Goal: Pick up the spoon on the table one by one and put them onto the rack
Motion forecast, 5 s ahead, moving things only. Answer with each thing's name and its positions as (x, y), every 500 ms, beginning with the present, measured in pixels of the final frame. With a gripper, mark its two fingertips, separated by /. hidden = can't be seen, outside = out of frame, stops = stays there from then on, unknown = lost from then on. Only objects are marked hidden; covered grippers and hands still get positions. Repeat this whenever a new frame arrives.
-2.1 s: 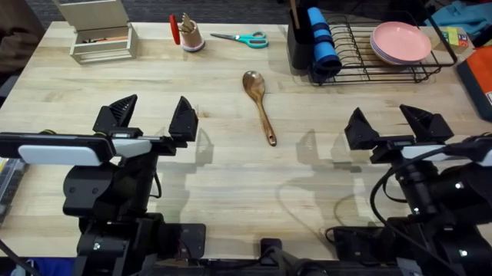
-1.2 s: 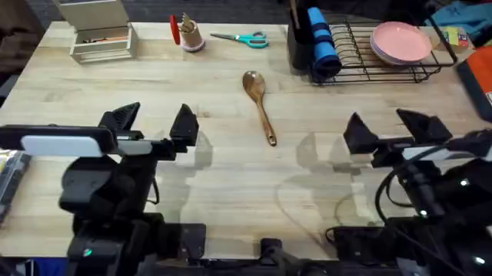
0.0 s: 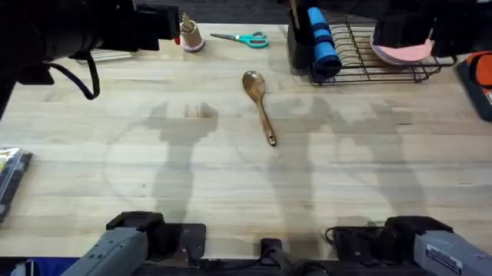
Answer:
wooden spoon: (259, 104) (259, 104) (259, 104) (259, 104) (259, 104) (259, 104) (259, 104) (259, 104) (258, 102) (252, 91) (247, 81)
left gripper: (125, 23)/(174, 24) (129, 29)/(176, 29) (133, 40)/(178, 41) stops
right gripper: (377, 29)/(424, 23) (353, 34)/(399, 26) (279, 68)/(320, 53) (257, 81)/(296, 66) (255, 78)/(295, 67) (248, 88)/(285, 81) (244, 103)/(278, 96) (243, 108)/(275, 101) (244, 107)/(271, 99) (243, 95)/(262, 90) (242, 84)/(254, 81)

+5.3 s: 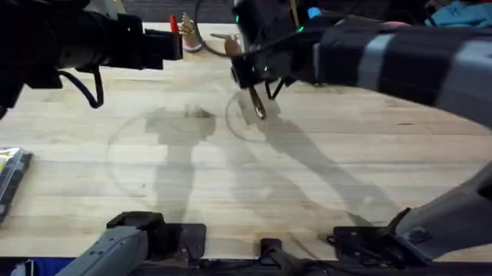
wooden spoon: (244, 74) (271, 48) (299, 22) (319, 3) (314, 9) (308, 15) (305, 20) stops
right gripper: (242, 77)/(248, 75) outside outside outside outside (303, 23)/(309, 22) (302, 28)/(308, 27) (298, 32)/(311, 30) (289, 31)/(316, 26) (289, 30)/(322, 25) (314, 38)/(354, 30)

